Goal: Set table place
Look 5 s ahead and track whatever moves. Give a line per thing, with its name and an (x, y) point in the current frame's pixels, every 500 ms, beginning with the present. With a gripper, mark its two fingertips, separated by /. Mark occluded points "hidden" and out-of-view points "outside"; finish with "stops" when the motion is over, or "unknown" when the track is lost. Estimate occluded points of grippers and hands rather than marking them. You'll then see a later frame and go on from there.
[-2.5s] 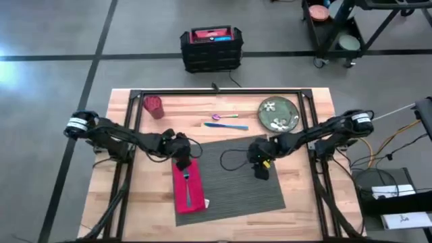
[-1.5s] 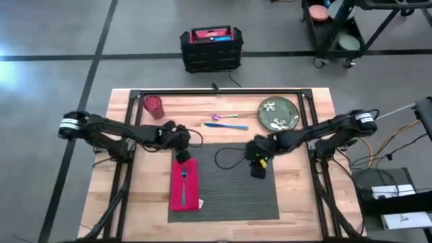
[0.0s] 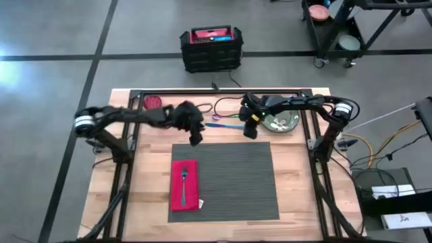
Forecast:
left gripper: (192, 145)/(200, 142) (201, 136)/(209, 133) stops

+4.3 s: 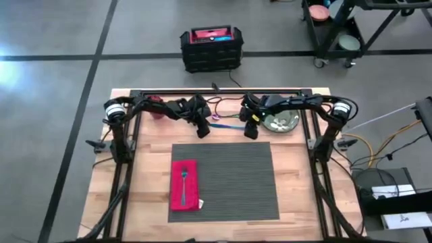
blue metallic knife: (229, 127) (229, 127) (229, 127) (227, 130) (227, 131) (228, 131) (228, 133) (227, 136) stops
left gripper: (200, 138)/(207, 134) (200, 138)/(207, 134) (199, 138)/(207, 135) (199, 138)/(207, 135) (199, 140)/(207, 137) (203, 145)/(210, 143) (208, 150)/(215, 148) (208, 149)/(216, 146) (203, 147)/(211, 145) stops
right gripper: (246, 136)/(254, 139) (250, 139)/(258, 141) (250, 139)/(258, 141) (249, 140)/(257, 144) (245, 137)/(253, 141) (239, 134)/(247, 137) (237, 136)/(245, 139) (237, 137)/(245, 140) (237, 139)/(245, 144) (236, 146)/(244, 150) (235, 149)/(243, 152)

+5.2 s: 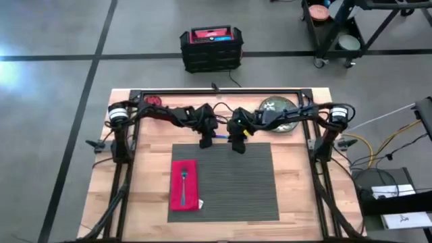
right gripper: (234, 150)/(242, 153) (230, 154)/(238, 155) (226, 155)/(234, 155) (227, 155)/(235, 155) (228, 150)/(236, 152) (229, 144)/(236, 149) (225, 139)/(232, 143) (222, 137)/(228, 141) (221, 140)/(226, 145) (219, 137)/(223, 143) (219, 137)/(222, 143)

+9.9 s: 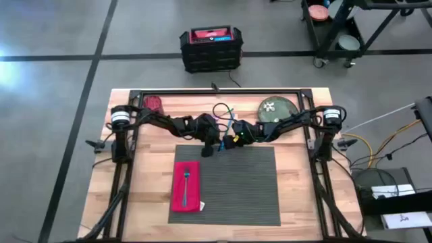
left gripper: (204, 157)/(212, 155) (204, 157)/(212, 155) (205, 157)/(213, 155) (205, 157)/(213, 155) (206, 157)/(214, 155) (214, 155)/(221, 152) (215, 155)/(222, 152) (214, 146)/(221, 144) (213, 141)/(221, 139) (213, 142)/(221, 140) (211, 144)/(219, 141)
right gripper: (223, 141)/(225, 148) (223, 141)/(225, 148) (222, 139)/(225, 146) (221, 138)/(223, 145) (223, 140)/(225, 148) (228, 139)/(233, 145) (229, 141)/(234, 147) (229, 147)/(235, 152) (231, 152)/(238, 157) (234, 156)/(241, 159) (233, 157)/(241, 161)

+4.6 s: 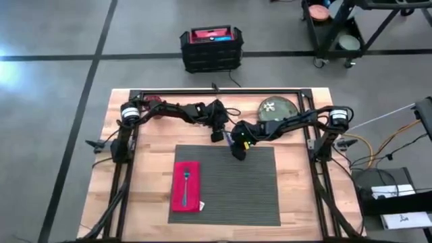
blue metallic knife: (227, 136) (225, 138) (223, 140) (221, 142) (219, 143) stops
left gripper: (213, 142)/(221, 140) (210, 144)/(218, 142) (207, 146)/(215, 144) (205, 151)/(213, 148) (205, 158)/(213, 155) (205, 165)/(213, 161) (205, 155)/(212, 152) (205, 150)/(212, 146) stops
right gripper: (234, 157)/(242, 160) (233, 158)/(241, 161) (232, 159)/(240, 162) (231, 158)/(239, 161) (229, 154)/(236, 158) (227, 151)/(234, 155) (223, 145)/(229, 150) (220, 140)/(226, 146) (219, 136)/(223, 142) (216, 129)/(218, 137) (213, 128)/(216, 135)

